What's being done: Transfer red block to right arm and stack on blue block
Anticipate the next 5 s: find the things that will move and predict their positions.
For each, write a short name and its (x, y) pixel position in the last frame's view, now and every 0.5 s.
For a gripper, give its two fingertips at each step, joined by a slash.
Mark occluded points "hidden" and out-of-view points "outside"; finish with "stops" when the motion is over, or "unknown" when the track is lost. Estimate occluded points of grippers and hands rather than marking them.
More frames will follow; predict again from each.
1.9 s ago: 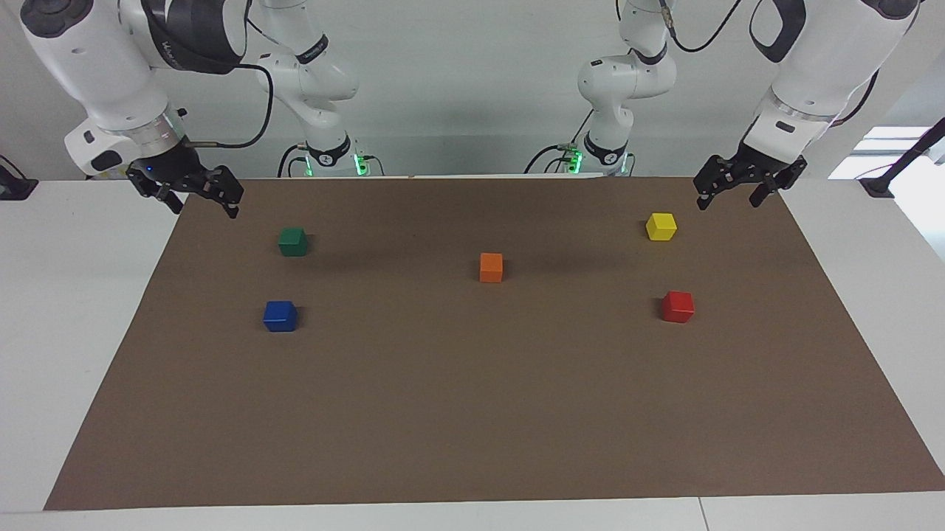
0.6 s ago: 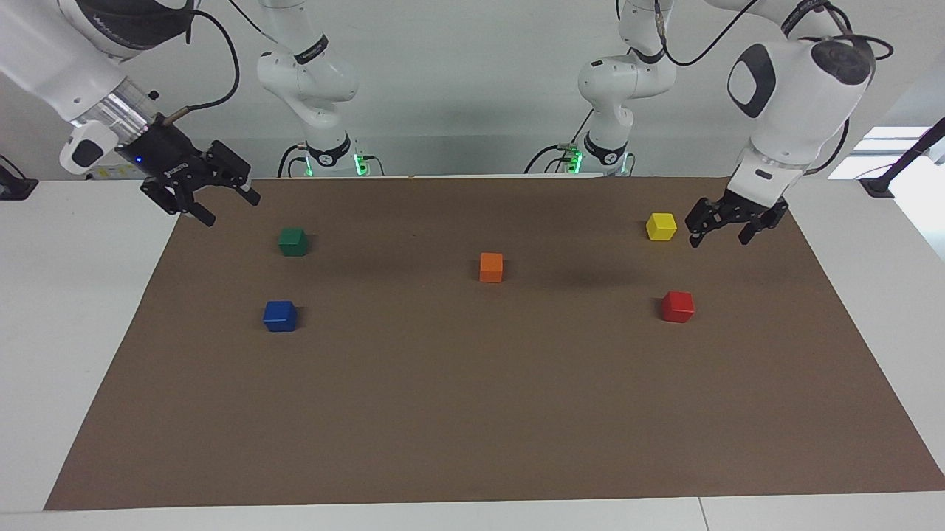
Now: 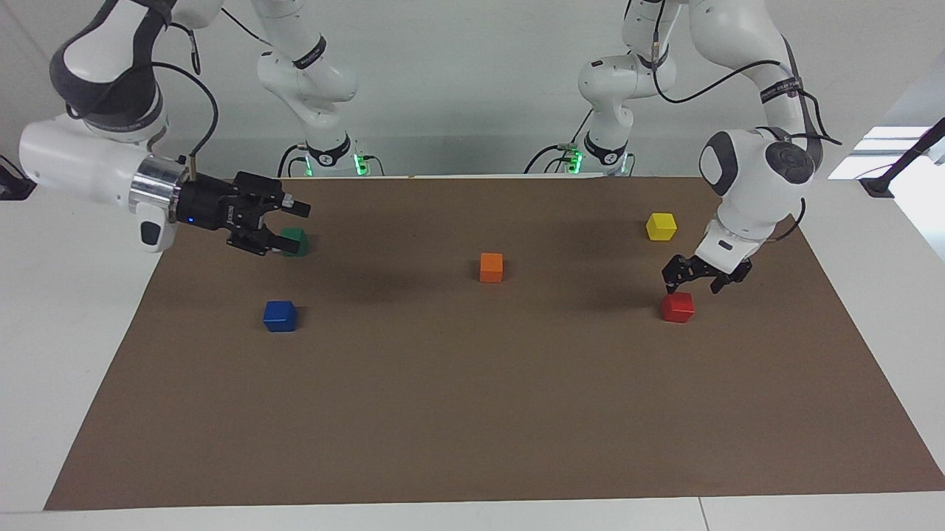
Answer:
red block: (678, 307) (678, 307) (678, 307) (678, 307) (653, 270) (610, 210) (519, 177) (495, 203) (478, 209) (466, 216) (463, 222)
robot's left gripper: (672, 292)/(713, 290) (671, 304)/(711, 305) (662, 315)/(700, 317) (664, 314)/(690, 316) (661, 300)/(679, 293) (607, 229)/(617, 214) (516, 198)/(518, 177) (504, 228)/(496, 207) (479, 230)/(472, 210) (463, 236)/(456, 217) (460, 245)/(454, 226)
robot's right gripper: (301, 247)/(310, 213) (360, 239)/(343, 205) (431, 232)/(402, 201) (454, 219)/(422, 193) (455, 224)/(422, 205) (475, 229)/(445, 209) (477, 230)/(448, 209) (479, 231)/(450, 210) (482, 235)/(454, 214) (483, 236)/(455, 214) (484, 236)/(462, 217)

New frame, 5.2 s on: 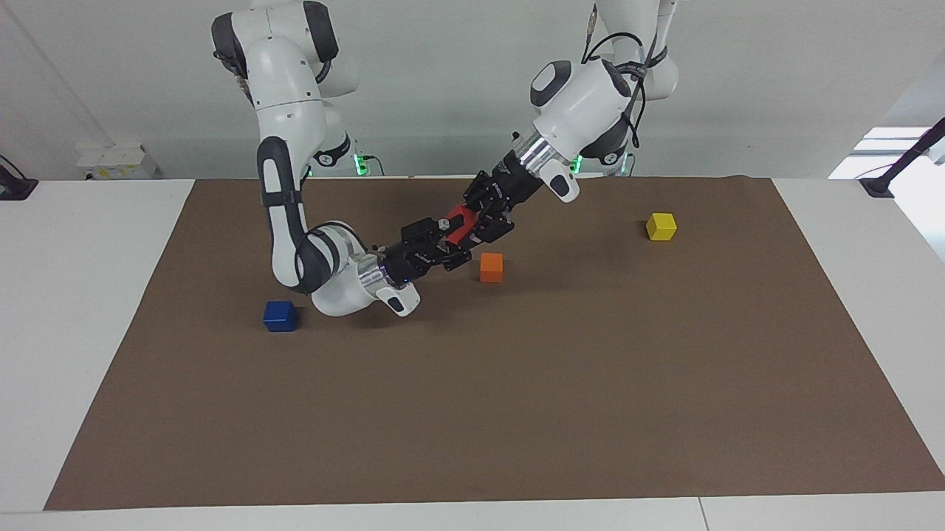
red block: (462, 224) (462, 225) (464, 228) (459, 237) (400, 250) (299, 268) (231, 291) (244, 304) (263, 309) stops
robot's left gripper: (461, 246)/(455, 227) (462, 247)/(455, 227) (469, 248)/(457, 215) (535, 227)/(529, 193) (591, 244)/(593, 213) (646, 246)/(669, 226) (649, 241)/(684, 226) (665, 206)/(709, 200) (665, 179)/(711, 175) (654, 173)/(700, 173) (667, 188)/(715, 188)
robot's right gripper: (483, 235)/(464, 219) (483, 234)/(466, 220) (484, 236)/(467, 221) (483, 241)/(469, 226) (423, 268)/(422, 256) (297, 280)/(311, 275) (210, 304)/(237, 308) (225, 314)/(254, 319) (257, 323)/(284, 328) stops

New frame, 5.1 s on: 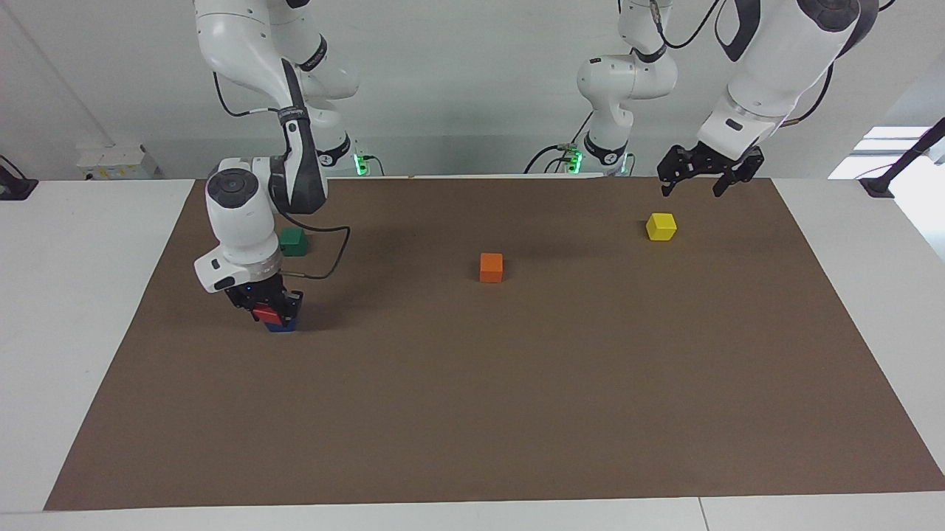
robot's left gripper: (668, 192)/(716, 191) (681, 199)/(730, 197) (677, 201)/(726, 200) (687, 197)/(738, 195) stops

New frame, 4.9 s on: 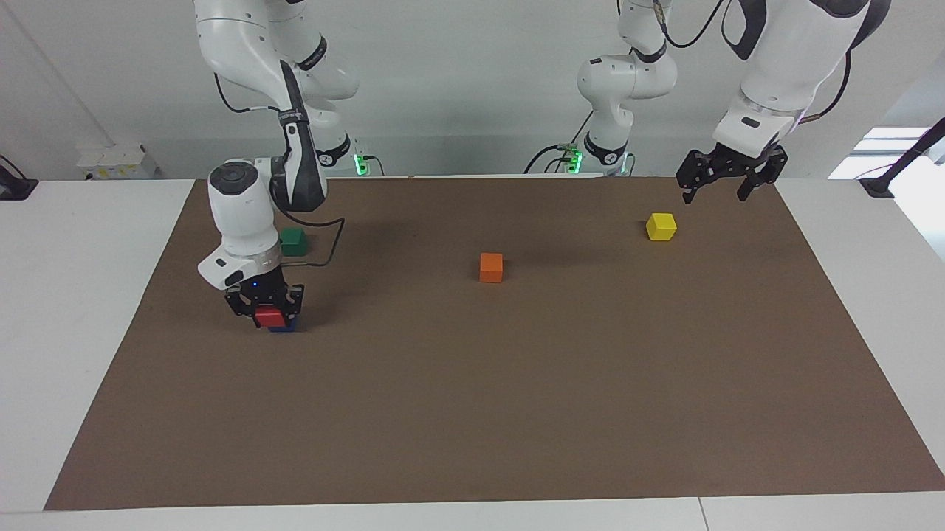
robot's right gripper: (259, 326)/(286, 325) (259, 325)/(286, 325) (261, 321)/(287, 320) (261, 320)/(288, 319) (260, 319)/(290, 318) (255, 318)/(296, 317) (235, 295)/(283, 294) (228, 235)/(279, 233) (209, 201)/(259, 200) (196, 197)/(247, 199) (189, 197)/(241, 200)

